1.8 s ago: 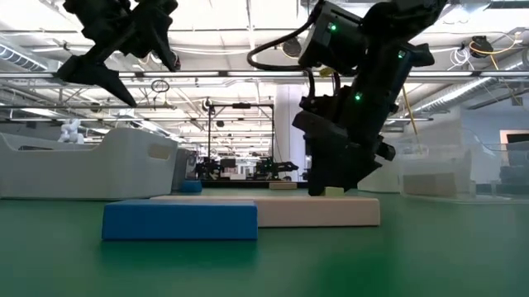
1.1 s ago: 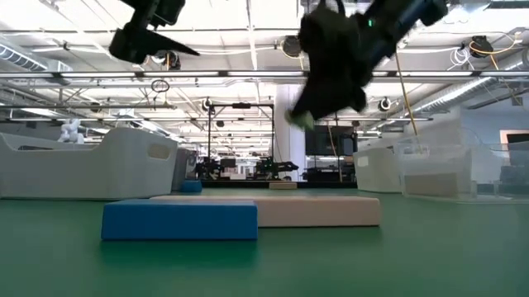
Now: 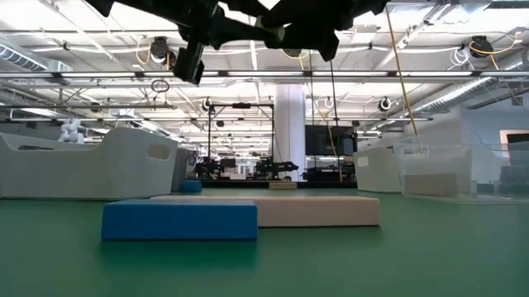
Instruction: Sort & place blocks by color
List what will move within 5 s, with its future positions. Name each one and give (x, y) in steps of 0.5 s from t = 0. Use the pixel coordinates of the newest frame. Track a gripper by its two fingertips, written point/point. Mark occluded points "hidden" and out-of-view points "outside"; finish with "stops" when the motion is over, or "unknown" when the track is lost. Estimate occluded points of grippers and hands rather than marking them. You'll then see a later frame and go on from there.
small yellow block: (270, 29) (270, 6) hidden (86, 99) (83, 131) hidden hidden hidden hidden hidden hidden
long natural wood block: (264, 211) (264, 211) (264, 211) (264, 211) (264, 211) (264, 211) (264, 213) (269, 125) (287, 7) hidden (433, 65)
robot's left gripper: (276, 34)/(279, 25) (277, 7)/outside outside (95, 98)/(100, 94) (85, 122)/(93, 120) (67, 128)/(95, 119) (81, 116)/(108, 99) (93, 109)/(119, 88) (196, 12)/outside outside outside
robot's right gripper: (261, 27)/(265, 46) (305, 7)/(305, 46) (328, 32)/(321, 72) (293, 75)/(282, 116) (284, 90)/(274, 135) (305, 105)/(290, 139) (297, 206)/(290, 211) (305, 231)/(300, 229) (300, 10)/(299, 24) outside (443, 64)/(442, 68)

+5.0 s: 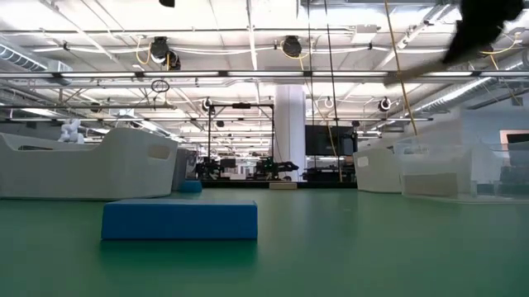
long natural wood block: (433, 65) (469, 128) (504, 191) stops
small round blue block: (190, 186) (190, 186) (190, 186) (190, 186) (190, 186) (190, 186) (190, 186) (190, 186) (191, 187) (196, 187) (201, 187)
white plastic bin: (84, 163) (84, 163) (84, 163) (84, 163) (84, 163) (86, 163) (94, 164) (102, 165) (108, 165) stops
robot's left gripper: outside outside (251, 46)/(264, 15) (242, 93)/(253, 72) (214, 108)/(214, 107) (208, 154)/(202, 160) (194, 182)/(188, 189) (200, 167)/(194, 172) (194, 178)/(196, 181) (186, 185)/(197, 187) (204, 182)/(204, 182)
robot's right gripper: (443, 64)/(442, 68) (502, 155)/(500, 153) (479, 127)/(481, 135) (367, 45)/(374, 68) (347, 35)/(356, 51) stops

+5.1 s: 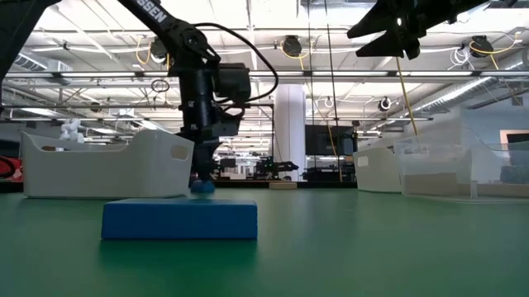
small round blue block: (203, 187) (201, 187) (200, 186) (205, 188) (221, 162) (280, 71) (308, 22) (309, 16) (314, 11) hidden hidden
robot's left gripper: (205, 182)/(205, 182) (203, 179)/(217, 181) (200, 181)/(217, 184) (202, 189)/(213, 191) (219, 162)/(228, 160) (294, 63)/(300, 52) (309, 21)/(315, 6) (311, 25)/(315, 9) (314, 17)/(318, 1) (324, 16)/outside (324, 16)/outside
robot's right gripper: (347, 35)/(356, 51) (347, 35)/(356, 51) (347, 35)/(356, 51) (347, 34)/(356, 51) (347, 35)/(356, 51) (346, 32)/(355, 50) (357, 1)/(351, 28) (332, 3)/(335, 34) (319, 4)/(320, 19) (305, 3)/(308, 15) (306, 4)/(308, 11)

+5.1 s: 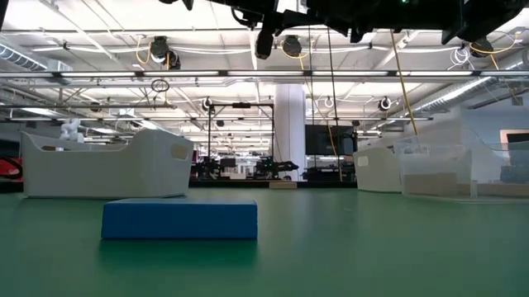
robot's left gripper: (324, 18)/outside (315, 33)/(321, 12) (297, 71)/(308, 48) (282, 87)/(295, 78) (281, 132)/(293, 129) (269, 151)/(278, 151) (271, 155)/(281, 154) (280, 173)/(292, 170) (276, 179)/(291, 174) (275, 183)/(279, 183) (273, 186)/(276, 189)
robot's right gripper: (306, 4)/(308, 12) (320, 22)/(322, 29) (371, 99)/(377, 100) (376, 122)/(391, 126) stops

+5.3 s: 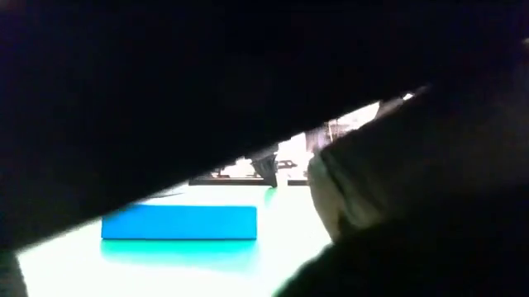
small natural wood block: (281, 181) (285, 181) (289, 182) stops
blue rectangular block: (179, 219) (179, 219) (179, 219) (179, 219) (179, 219) (179, 219) (179, 219) (189, 205) (236, 133) (280, 73) (292, 66)
robot's left gripper: (274, 188)/(277, 189) (284, 171)/(293, 169) (281, 171)/(298, 164) (234, 157)/(247, 150) (223, 147)/(217, 145) (236, 106)/(225, 82) (210, 104)/(180, 58) (209, 220)/(196, 226) (215, 209)/(211, 208) (288, 76)/(293, 68) (297, 68)/(304, 65)
robot's right gripper: (374, 121)/(393, 127) (374, 121)/(393, 127) (374, 121)/(393, 127) (374, 121)/(393, 127) (373, 120)/(393, 126) (372, 118)/(391, 125) (369, 115)/(388, 122) (368, 113)/(387, 121) (368, 113)/(387, 121) (352, 86)/(370, 103) (339, 44)/(346, 72)

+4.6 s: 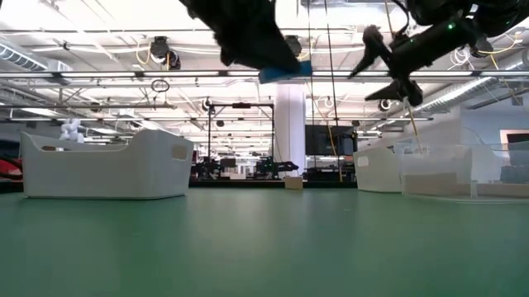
blue rectangular block: (285, 71) (293, 65) (298, 60) (296, 59) (293, 58) (294, 50) (303, 35) (299, 48) (303, 58) (317, 72) (379, 111)
robot's left gripper: (290, 76)/(296, 70) (297, 65)/(304, 62) (300, 58)/(307, 55) (320, 64)/(328, 60) (298, 99)/(306, 98) (297, 52)/(305, 48) (305, 35)/(314, 29) (301, 48)/(309, 42) (298, 54)/(307, 50) (290, 60)/(307, 51) (283, 68)/(298, 60)
robot's right gripper: (348, 74)/(364, 94) (338, 44)/(345, 72) (338, 37)/(343, 66) (318, 13)/(318, 49) (316, 12)/(316, 48) (320, 3)/(318, 40) (313, 19)/(314, 55) (298, 38)/(300, 66) (296, 52)/(296, 56) (316, 64)/(317, 68) (377, 98)/(379, 100)

